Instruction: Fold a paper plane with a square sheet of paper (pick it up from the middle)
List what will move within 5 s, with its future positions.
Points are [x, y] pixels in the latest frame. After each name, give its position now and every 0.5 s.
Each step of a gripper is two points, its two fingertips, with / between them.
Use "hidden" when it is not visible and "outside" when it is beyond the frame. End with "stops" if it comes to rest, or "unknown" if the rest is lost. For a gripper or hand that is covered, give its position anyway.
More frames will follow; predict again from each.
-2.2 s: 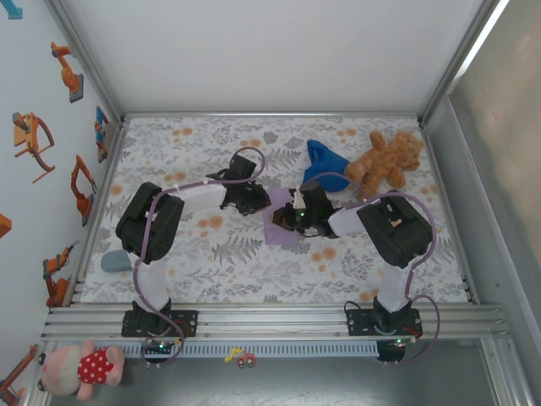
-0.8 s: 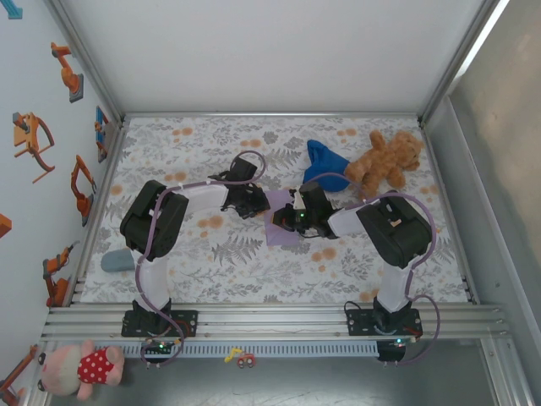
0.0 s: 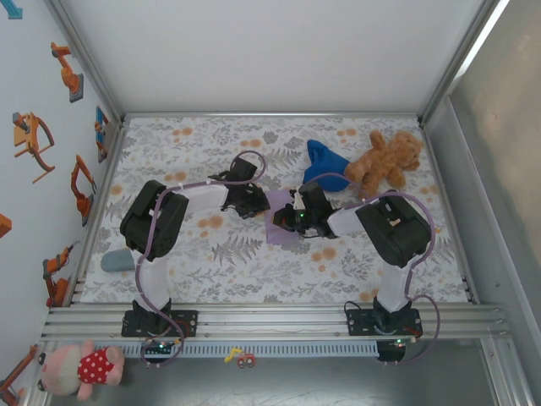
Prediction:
robot's left gripper: [266, 211]/[268, 210] [266, 211]/[268, 210] [259, 206]/[263, 204] [250, 206]/[254, 204] [267, 213]/[267, 213] [274, 217]/[274, 217] [272, 221]/[272, 221] [270, 221]/[270, 221] [269, 221]/[270, 220] [275, 226]/[276, 226] [277, 233]/[278, 233]
robot's right gripper: [271, 221]/[272, 221] [271, 221]/[271, 221] [267, 218]/[271, 221] [270, 220]/[273, 221] [274, 221]/[275, 221] [277, 222]/[277, 222] [279, 223]/[279, 223] stops

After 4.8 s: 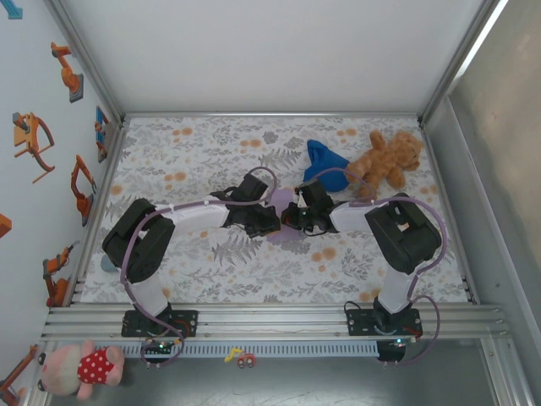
robot's left gripper: [279, 230]/[280, 230] [274, 236]/[275, 236] [270, 237]/[272, 237] stops

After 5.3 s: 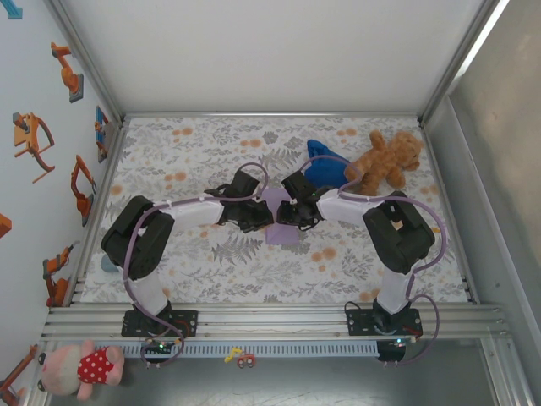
robot's left gripper: [271, 224]/[273, 223] [268, 226]/[270, 225] [266, 226]/[268, 225] [263, 216]/[270, 213] [266, 219]/[271, 217] stops

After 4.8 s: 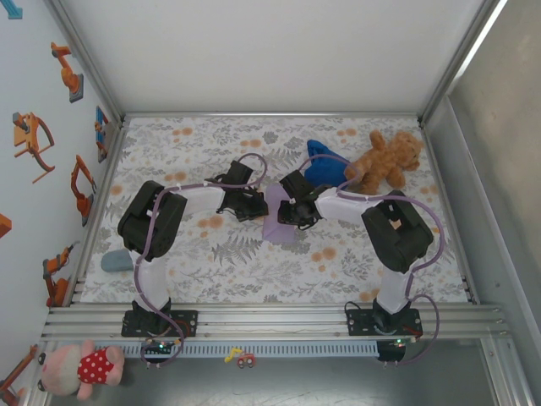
robot's left gripper: [267, 215]/[268, 215] [266, 215]/[267, 214] [266, 215]/[267, 214] [266, 214]/[267, 214] [258, 205]/[262, 204] [265, 226]/[266, 226] [266, 232]/[266, 232] [266, 232]/[267, 232] [267, 233]/[267, 233] [267, 233]/[267, 233] [264, 238]/[264, 238]
robot's right gripper: [282, 218]/[290, 219] [278, 214]/[281, 215] [270, 222]/[270, 222] stops

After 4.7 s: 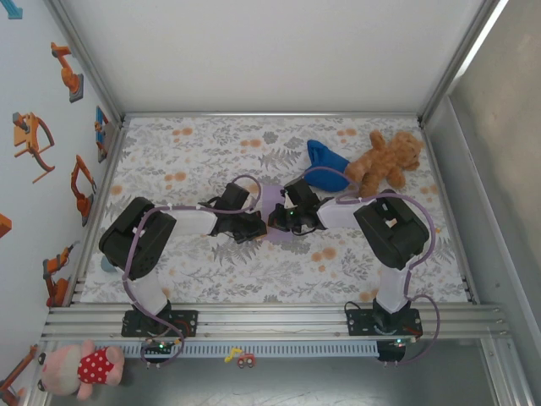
robot's left gripper: [267, 234]/[267, 234] [257, 245]/[257, 245] [265, 232]/[266, 232] [266, 233]/[266, 233] [265, 234]/[265, 234] [264, 234]/[265, 234] [271, 217]/[276, 214] [268, 218]/[273, 215] stops
robot's right gripper: [269, 225]/[269, 225] [269, 225]/[269, 225] [269, 225]/[269, 225] [269, 224]/[269, 224] [282, 218]/[283, 218] [302, 204]/[302, 204] [297, 214]/[304, 219] [286, 218]/[291, 222] [287, 218]/[291, 221] [284, 214]/[287, 216] [281, 217]/[281, 217]

